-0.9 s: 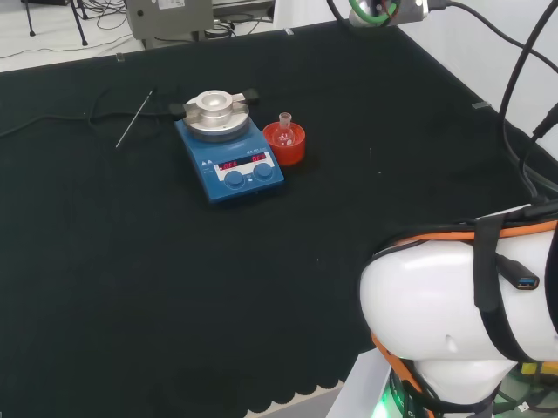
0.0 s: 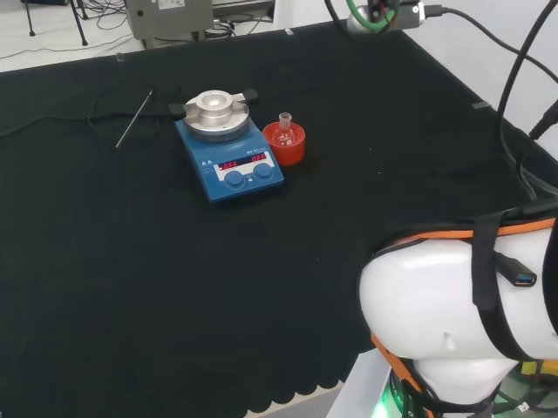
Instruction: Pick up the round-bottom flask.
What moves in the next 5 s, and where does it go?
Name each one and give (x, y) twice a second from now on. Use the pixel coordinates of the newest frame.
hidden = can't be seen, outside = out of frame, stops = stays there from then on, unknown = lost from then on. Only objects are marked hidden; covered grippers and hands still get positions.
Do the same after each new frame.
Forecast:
robot's hand: outside outside (303, 3) (306, 47) (304, 64) (293, 100) (285, 112) (283, 114) stops

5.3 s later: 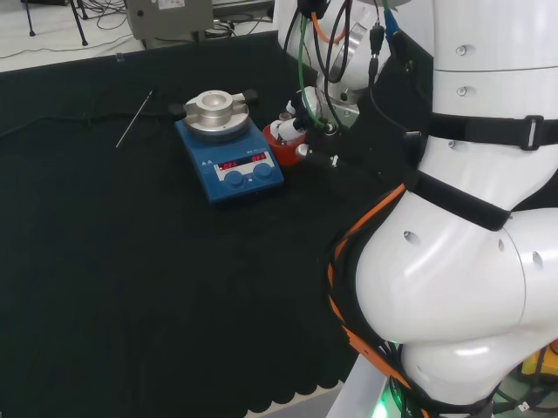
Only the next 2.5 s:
small glass round-bottom flask: (284, 132) (284, 132) (284, 132) (283, 132) (281, 124) (280, 112)
robot's hand: (283, 119) (284, 118) (283, 119) (284, 123) (283, 118) (282, 93)

